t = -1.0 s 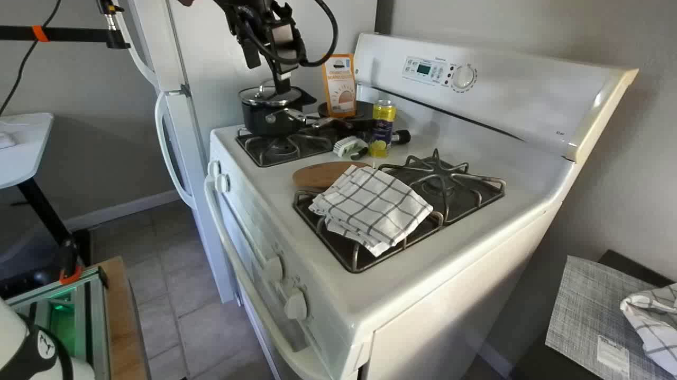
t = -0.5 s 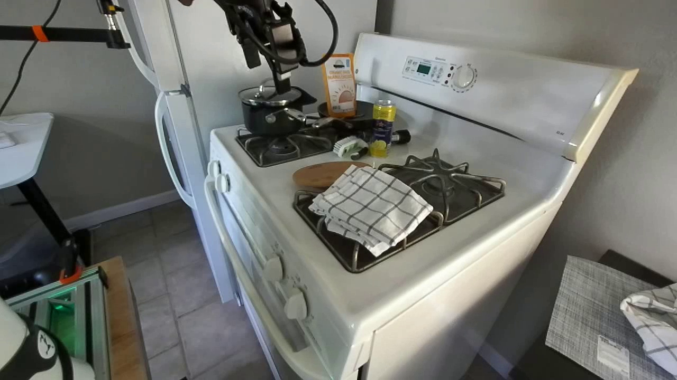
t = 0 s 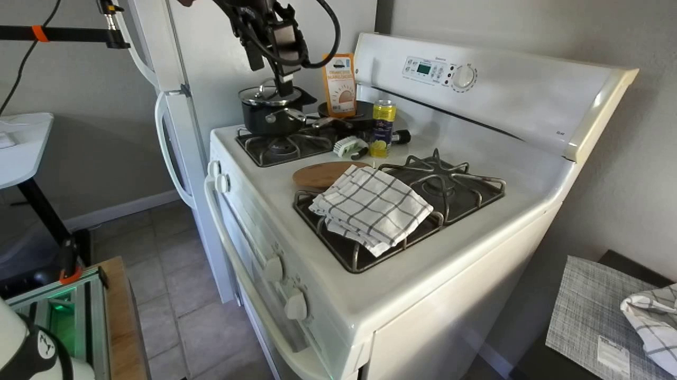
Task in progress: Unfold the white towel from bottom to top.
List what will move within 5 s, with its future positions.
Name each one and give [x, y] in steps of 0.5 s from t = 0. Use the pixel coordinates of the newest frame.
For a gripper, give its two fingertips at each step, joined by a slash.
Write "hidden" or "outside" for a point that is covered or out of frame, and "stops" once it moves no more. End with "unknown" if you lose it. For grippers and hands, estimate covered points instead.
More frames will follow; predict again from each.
gripper: [287, 95]/[260, 72] [339, 160]/[322, 122] [342, 180]/[335, 138] [324, 210]/[340, 169] [330, 225]/[352, 193] [334, 226]/[358, 189] [341, 222]/[357, 196] [341, 224]/[353, 203] [346, 220]/[351, 211] [349, 219]/[349, 218] [378, 172]/[378, 170]

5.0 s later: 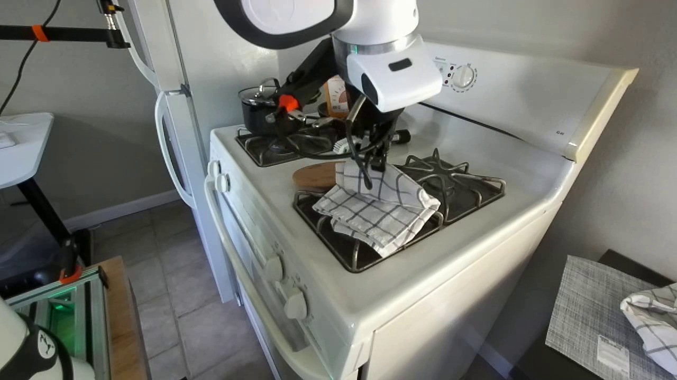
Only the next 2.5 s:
white checkered towel: [376, 202] [382, 194] [387, 189] [393, 185] [396, 190] [398, 193]
gripper: [378, 172]/[378, 170] [382, 148]/[382, 147] [400, 124]/[400, 122] [416, 127]/[416, 126] [425, 148]/[428, 140] [441, 154]/[451, 128]

